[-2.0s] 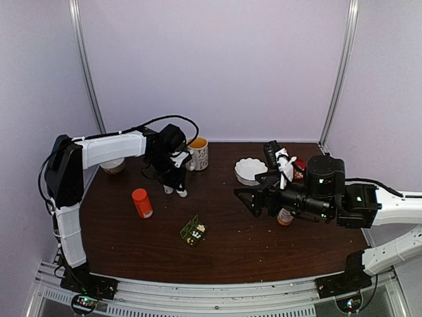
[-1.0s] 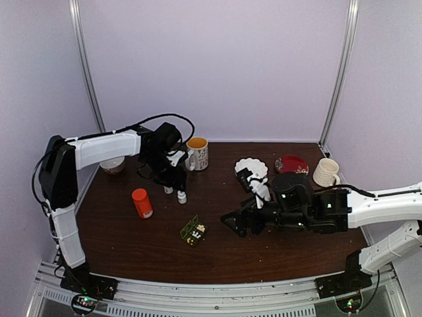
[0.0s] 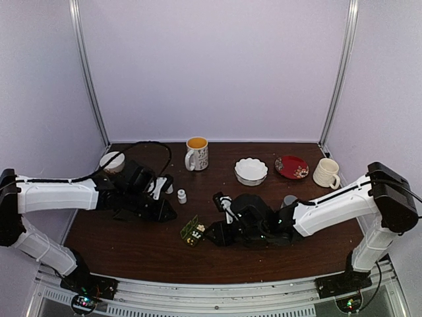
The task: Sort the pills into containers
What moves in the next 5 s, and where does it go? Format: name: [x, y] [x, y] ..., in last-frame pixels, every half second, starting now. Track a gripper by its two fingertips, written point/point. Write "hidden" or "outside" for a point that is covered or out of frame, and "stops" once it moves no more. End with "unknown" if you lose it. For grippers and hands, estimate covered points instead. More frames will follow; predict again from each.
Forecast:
robot's left gripper: [173, 216]/[176, 216] [185, 223]/[186, 223] [190, 227]/[190, 227] [193, 230]/[193, 230] [202, 229]/[202, 229] [197, 216]/[197, 216] [186, 217]/[186, 217] [184, 225]/[186, 225] [189, 232]/[193, 233] [191, 231]/[196, 232] [188, 229]/[198, 230]
robot's right gripper: [205, 234]/[213, 232] [210, 244]/[210, 244] [207, 245]/[207, 245] [207, 242]/[207, 242] [213, 235]/[213, 235] [210, 232]/[217, 230] [196, 225]/[208, 222] [202, 230]/[210, 228] [204, 232]/[210, 231] [205, 233]/[210, 232] [202, 228]/[208, 227]

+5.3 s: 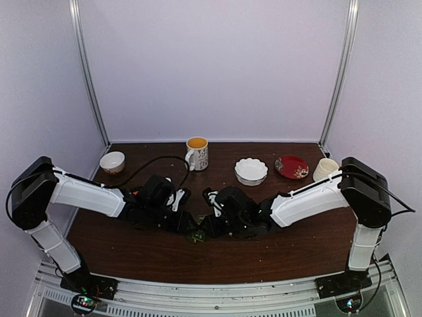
robot's left gripper: [188, 228]/[198, 229] [189, 227]/[194, 227] [189, 226]/[193, 226] [190, 226]/[195, 226] [187, 228]/[193, 228] [186, 227]/[192, 228] [182, 218]/[189, 218] [175, 212]/[182, 213] [172, 213]/[180, 213] stops
robot's right gripper: [201, 226]/[207, 224] [204, 213]/[209, 211] [226, 224]/[234, 221] [234, 233]/[243, 228] [232, 237]/[238, 233] [235, 236]/[235, 236] [229, 233]/[235, 229] [226, 229]/[232, 225] [230, 237]/[235, 233] [229, 237]/[233, 234] [227, 234]/[229, 232]

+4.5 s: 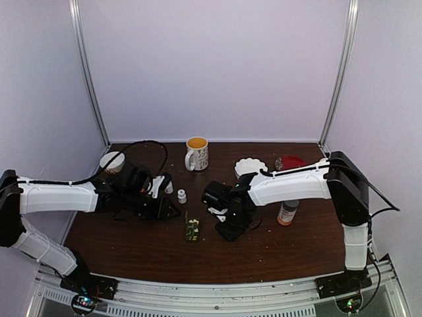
robot's left gripper: [173, 213]/[180, 214] [173, 216]/[181, 217] [173, 216]/[180, 217] [174, 218]/[179, 218] [174, 218]/[179, 219] [175, 218]/[180, 219] [178, 217]/[182, 217] [180, 221]/[185, 222] [182, 227]/[188, 227] stops
robot's right gripper: [229, 237]/[233, 234] [226, 232]/[228, 231] [196, 211]/[199, 209] [190, 213]/[193, 211] [192, 215]/[195, 213] [190, 214]/[198, 210] [196, 218]/[200, 216] [190, 223]/[190, 223] [191, 225]/[191, 225] [194, 227]/[194, 227] [196, 227]/[196, 227]

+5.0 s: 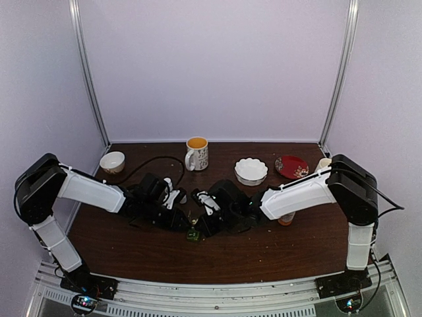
robot's right gripper: [196, 228]/[196, 228] [199, 226]/[199, 226] [198, 226]/[198, 226] [198, 218]/[198, 218] [191, 227]/[191, 227] [195, 234]/[195, 234] [196, 233]/[196, 233] [197, 232]/[197, 232] [197, 231]/[197, 231] [197, 228]/[197, 228] [200, 233]/[200, 233]

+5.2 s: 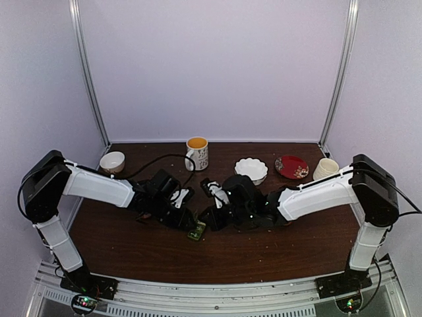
green pill organizer: [196, 230] [197, 230] [197, 230] [197, 230] [197, 230] [197, 229] [197, 229] [197, 229] [196, 228] [193, 226] [188, 217]
robot's left gripper: [188, 226]/[196, 227] [189, 226]/[196, 228] [189, 226]/[196, 227] [188, 226]/[196, 227] [188, 226]/[195, 227] [188, 225]/[196, 227] [188, 224]/[196, 226] [185, 214]/[206, 220] [187, 217]/[208, 225] [186, 223]/[201, 229] [185, 213]/[198, 218]
robot's right gripper: [200, 218]/[200, 218] [191, 206]/[191, 206] [198, 216]/[198, 216] [202, 220]/[202, 220] [204, 219]/[204, 219] [205, 221]/[205, 221] [206, 222]/[206, 222] [216, 203]/[216, 203] [245, 201]/[245, 201] [252, 195]/[252, 195] [257, 193]/[257, 193]

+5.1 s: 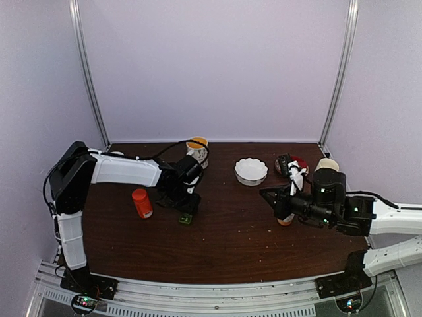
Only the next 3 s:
robot's left gripper: [183, 207]/[196, 211] [179, 188]/[195, 193] [180, 172]/[198, 178] [136, 175]/[160, 180] [88, 180]/[114, 178] [76, 180]/[100, 179] [85, 170]/[108, 172]
robot's right gripper: [261, 191]/[261, 191] [271, 190]/[278, 187] [278, 193]/[301, 186] [303, 179]/[325, 179] [324, 169]/[346, 170] [327, 175]/[347, 176] [319, 164]/[342, 166]

